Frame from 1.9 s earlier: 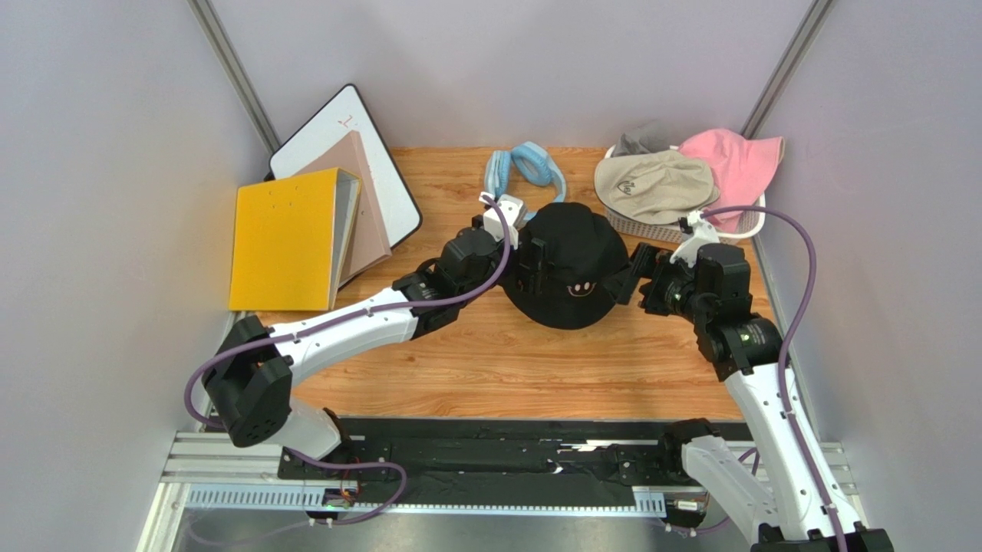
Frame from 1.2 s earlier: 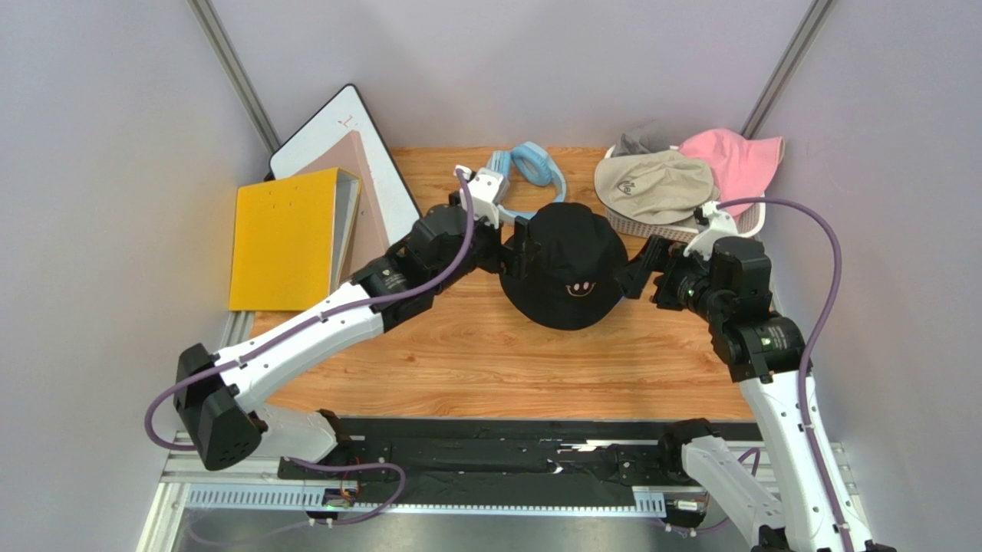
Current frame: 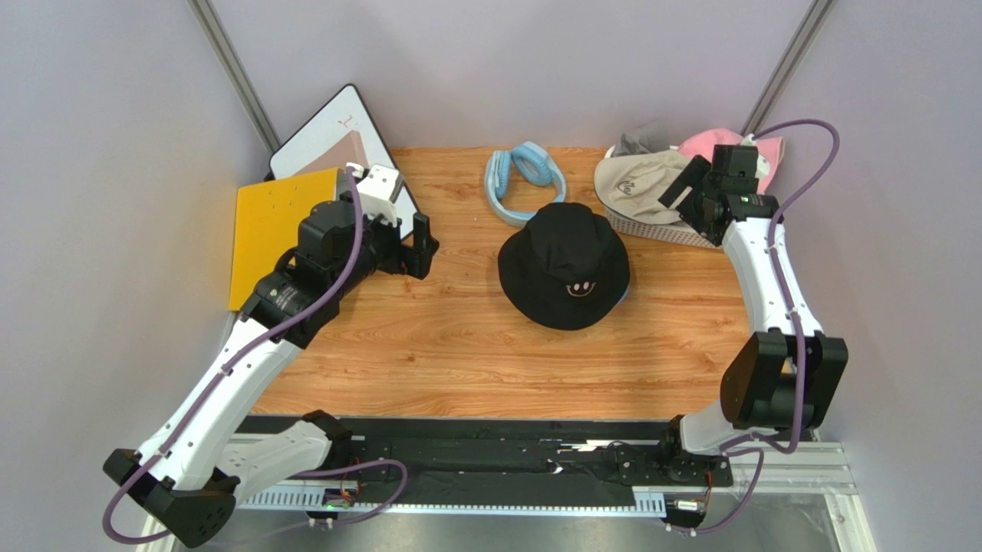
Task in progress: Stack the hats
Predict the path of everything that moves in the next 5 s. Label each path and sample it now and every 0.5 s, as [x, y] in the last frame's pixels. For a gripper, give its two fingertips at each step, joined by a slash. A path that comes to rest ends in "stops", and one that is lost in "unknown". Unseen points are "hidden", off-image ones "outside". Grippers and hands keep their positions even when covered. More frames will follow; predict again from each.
beige bucket hat: [655, 186] [655, 186] [654, 185] [651, 182] [658, 170] [687, 150] [681, 124] [576, 157] [535, 170] [518, 170] [487, 209]
robot's left gripper: [392, 227]/[437, 242] [392, 228]/[437, 243] [392, 228]/[437, 243] [392, 229]/[436, 245] [390, 229]/[435, 244] [392, 229]/[436, 245] [450, 214]/[487, 251] [502, 170]/[539, 223] [489, 180]/[531, 223] [478, 194]/[478, 194] [434, 170]/[434, 170]
robot's right gripper: [666, 202]/[698, 227] [660, 197]/[681, 225] [657, 202]/[670, 221] [663, 211]/[663, 211] [675, 172]/[675, 172] [713, 115]/[713, 115] [718, 69]/[718, 69] [556, 126]/[556, 126] [514, 133]/[514, 133] [514, 136]/[514, 136] [505, 184]/[510, 184]

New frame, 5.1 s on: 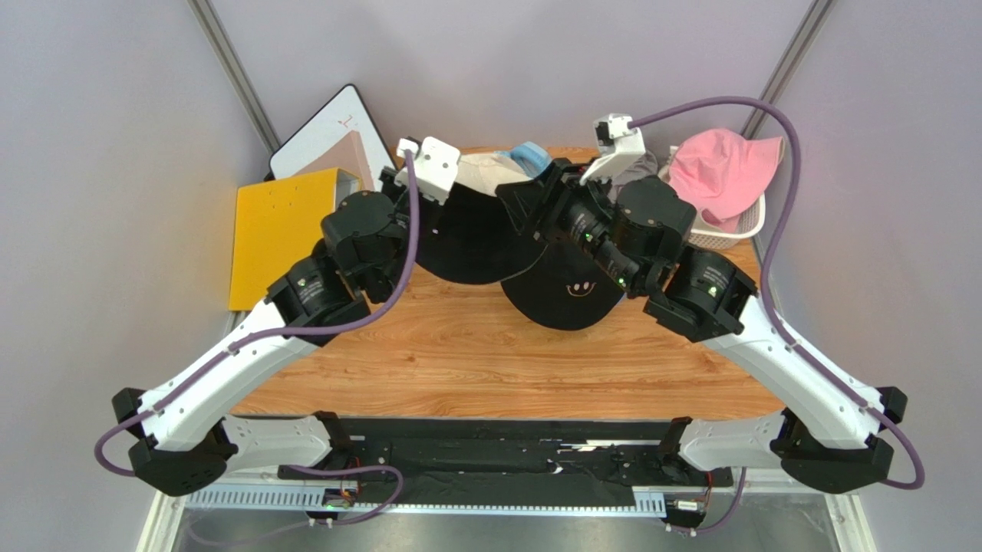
beige bucket hat: [482, 218] [447, 221] [450, 226] [457, 229] [470, 226] [499, 206] [484, 196] [492, 202] [496, 202] [505, 208] [501, 234]
robot's left gripper: [429, 171]/[429, 171] [410, 164]/[410, 164] [422, 177]/[422, 177] [426, 179]/[426, 179] [418, 184]/[418, 184] [414, 195]/[464, 216] [418, 278]/[452, 297] [444, 251]/[462, 248] [469, 254]/[478, 239] [479, 244]/[484, 223] [468, 227]/[470, 203]
robot's right gripper: [501, 187]/[522, 186] [503, 235]/[541, 221] [485, 271]/[521, 252] [478, 266]/[517, 245] [501, 231]/[501, 231] [519, 204]/[519, 204] [506, 193]/[506, 193] [517, 203]/[517, 203] [519, 203]/[519, 203] [525, 210]/[525, 210] [511, 241]/[511, 241]

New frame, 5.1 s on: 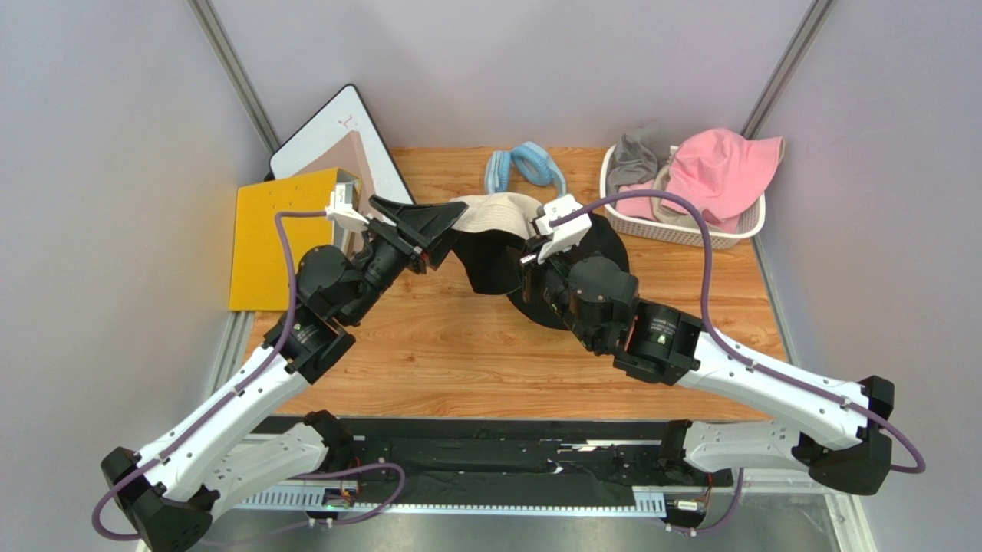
beige bucket hat: [499, 241] [494, 246] [483, 248] [487, 227] [467, 305] [467, 340] [455, 362] [466, 350] [466, 349] [470, 339] [469, 335]
robot's left gripper: [464, 221]/[464, 202] [455, 208]/[455, 205] [451, 194]/[451, 194] [470, 197]/[470, 197] [456, 280]/[456, 280] [448, 322]/[448, 322] [440, 340]/[440, 340] [444, 339]/[444, 339] [453, 322]/[453, 322] stops
robot's right gripper: [512, 247]/[512, 247] [505, 260]/[505, 260] [488, 283]/[526, 255] [516, 253]/[549, 225] [522, 290]/[534, 265] [512, 330]/[519, 308] [473, 353]/[474, 346] [520, 303]/[520, 303] [525, 346]/[537, 313] [513, 362]/[523, 330] [504, 352]/[504, 351]

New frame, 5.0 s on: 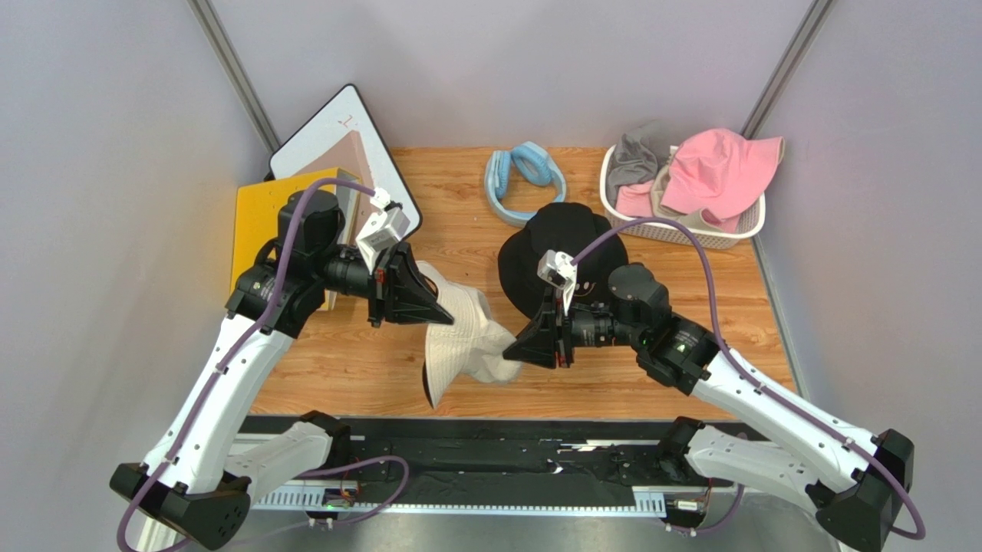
beige bucket hat: [468, 337] [492, 287] [568, 239] [603, 239] [613, 243] [619, 242] [579, 248] [564, 245] stops
robot's left gripper: [454, 318]/[454, 318] [463, 270]/[463, 270] [540, 209]/[540, 209] [571, 202]/[571, 202] [584, 203]/[584, 203] [591, 198]/[591, 198] [540, 209]/[540, 209] [518, 222]/[518, 222] [511, 238]/[511, 238] [509, 247]/[509, 247] [509, 251]/[509, 251]
robot's right gripper: [504, 354]/[504, 351] [529, 304]/[529, 304] [609, 241]/[609, 241] [646, 229]/[646, 229] [650, 214]/[650, 214] [655, 203]/[655, 203] [605, 208]/[605, 208] [586, 199]/[586, 199] [570, 256]/[603, 242] [553, 303]/[591, 288] [552, 307]/[595, 300]

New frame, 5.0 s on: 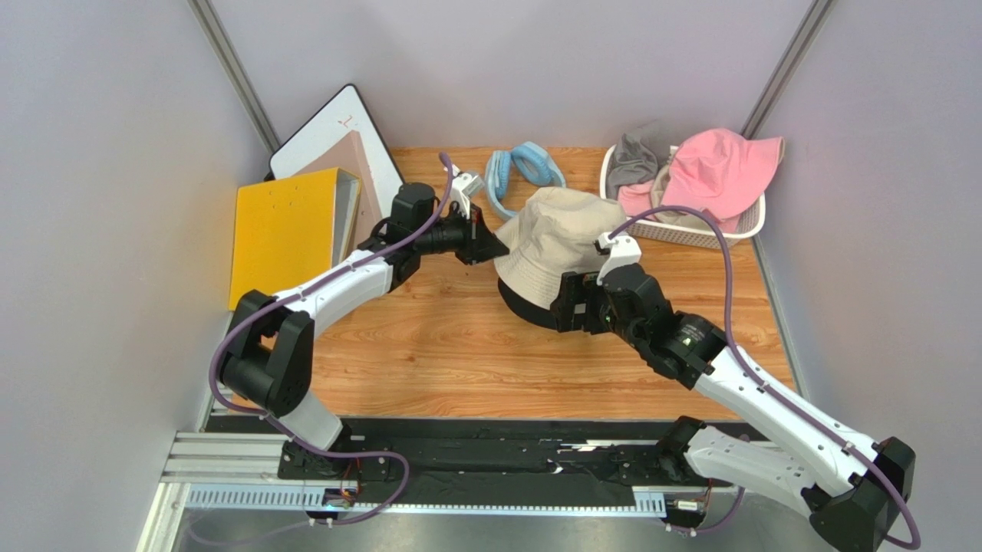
robot's left gripper: [509, 251]/[509, 251] [508, 253]/[508, 253] [509, 256]/[509, 256] [509, 265]/[509, 265] [510, 284]/[510, 284] [514, 286]/[514, 286] [507, 262]/[507, 262] [508, 241]/[508, 241] stops
robot's right gripper: [553, 307]/[596, 301] [557, 307]/[600, 307] [564, 305]/[589, 308] [579, 307]/[579, 307] [581, 325]/[581, 325] [585, 327]/[585, 327] [616, 291]/[647, 299] [629, 264]/[646, 273] [617, 251]/[630, 259] [615, 253]/[628, 262] [625, 249]/[634, 258]

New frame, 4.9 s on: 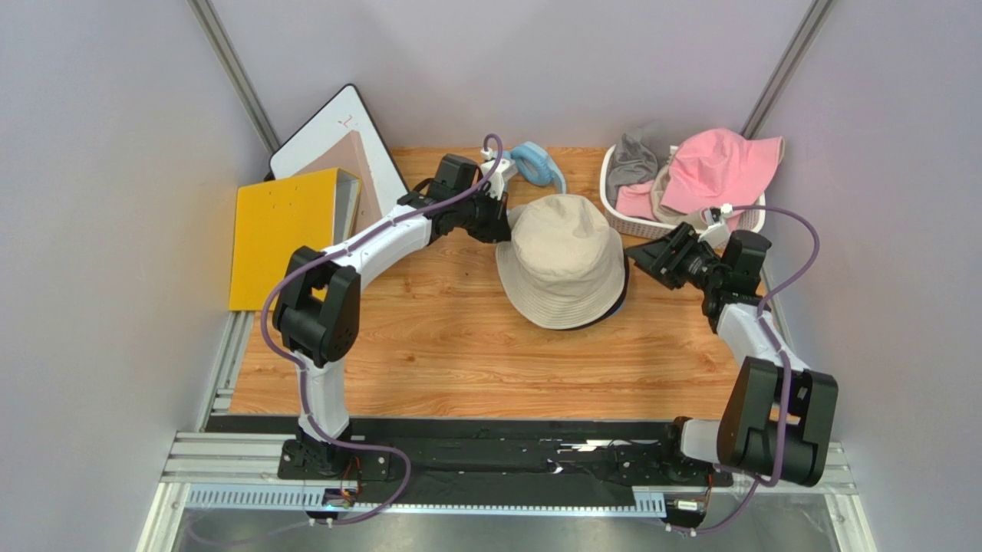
robot's left gripper: [511, 237]/[511, 237] [511, 237]/[511, 237] [512, 237]/[512, 237] [511, 236]/[511, 236] [514, 238]/[514, 238] [513, 244]/[513, 244] [467, 222]/[503, 235] [489, 207]/[529, 224] [533, 211]/[572, 235] [518, 242]/[555, 266] [498, 224]/[539, 248]
robot's right gripper: [626, 249]/[635, 258] [622, 243]/[627, 251] [611, 243]/[616, 251] [611, 252]/[611, 252] [612, 267]/[612, 267] [608, 281]/[608, 281] [612, 292]/[612, 292] [602, 297]/[618, 300] [597, 299]/[638, 307] [603, 299]/[644, 308] [611, 285]/[653, 293]

